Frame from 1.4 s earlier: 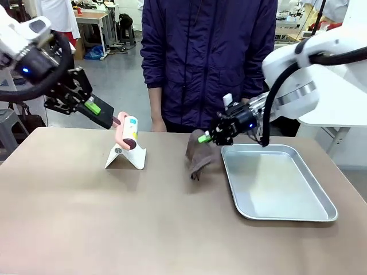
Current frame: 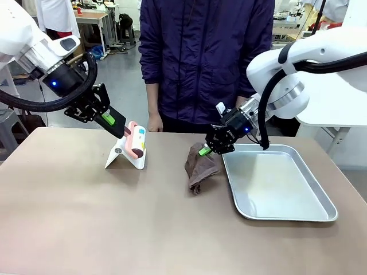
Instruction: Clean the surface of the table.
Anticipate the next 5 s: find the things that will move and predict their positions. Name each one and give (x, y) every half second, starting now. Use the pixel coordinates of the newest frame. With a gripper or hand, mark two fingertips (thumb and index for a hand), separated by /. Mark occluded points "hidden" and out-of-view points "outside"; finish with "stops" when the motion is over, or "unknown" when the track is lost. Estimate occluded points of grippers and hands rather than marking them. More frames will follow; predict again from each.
pink lint roller with black handle: (123, 132) (130, 130) (133, 134) (134, 137) (133, 139) (133, 142) (133, 144) (131, 144) stops
brown cloth: (201, 167) (196, 170) stops
robot's left gripper: (114, 124)/(109, 127) (123, 121)/(118, 123) (127, 125)/(122, 127) (128, 128)/(123, 130) (126, 132)/(121, 134) (126, 134)/(121, 136) (129, 135)/(121, 138) (129, 133)/(115, 139) (123, 119)/(99, 130) (110, 108)/(87, 124) (62, 100)/(53, 125)
robot's right gripper: (202, 156)/(200, 155) (198, 158)/(196, 157) (199, 162)/(197, 161) (199, 162)/(198, 161) (199, 163)/(197, 162) (198, 163)/(196, 162) (198, 164)/(196, 163) (201, 166)/(194, 163) (206, 167)/(191, 157) (210, 162)/(192, 151) (218, 155)/(205, 138)

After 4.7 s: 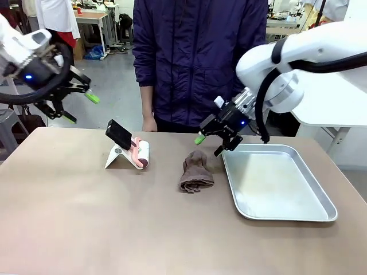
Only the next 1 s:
hand on the left: (155, 135)/(150, 140) (152, 135)/(146, 140) (149, 137)/(143, 142)
robot's left gripper: (97, 103)/(78, 122) (39, 107)/(39, 133) (25, 117)/(32, 142)
robot's right gripper: (214, 155)/(197, 143) (225, 160)/(217, 140) (267, 147)/(272, 123)

